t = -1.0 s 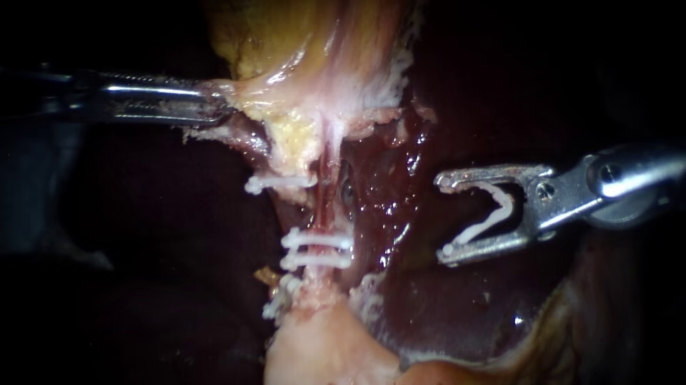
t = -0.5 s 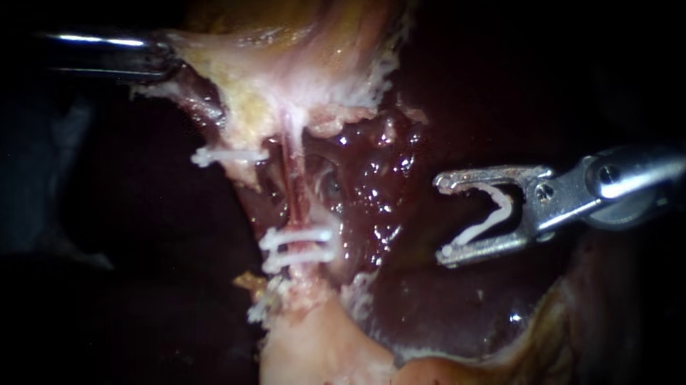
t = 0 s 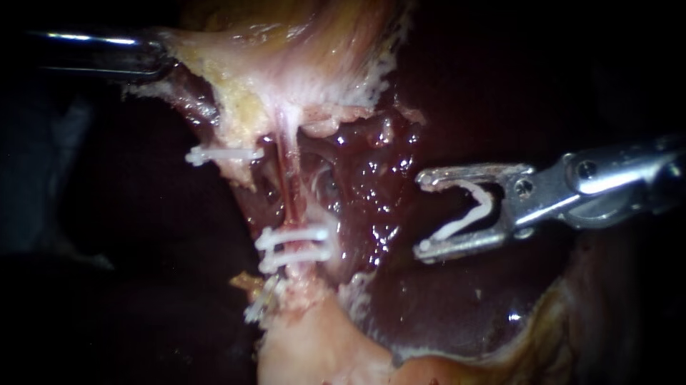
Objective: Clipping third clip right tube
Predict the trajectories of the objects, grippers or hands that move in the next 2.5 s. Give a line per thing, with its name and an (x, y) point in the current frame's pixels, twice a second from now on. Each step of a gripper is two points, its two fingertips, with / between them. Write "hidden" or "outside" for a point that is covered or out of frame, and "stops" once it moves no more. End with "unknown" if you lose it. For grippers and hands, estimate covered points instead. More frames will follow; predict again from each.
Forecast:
white surgical clip: (460, 209) (378, 200) (319, 181) (295, 181) stops
right gripper: (418, 179)/(417, 253) (342, 175)/(333, 241) (284, 157)/(274, 218) (258, 157)/(247, 218) (242, 161)/(242, 214) (230, 164)/(240, 209)

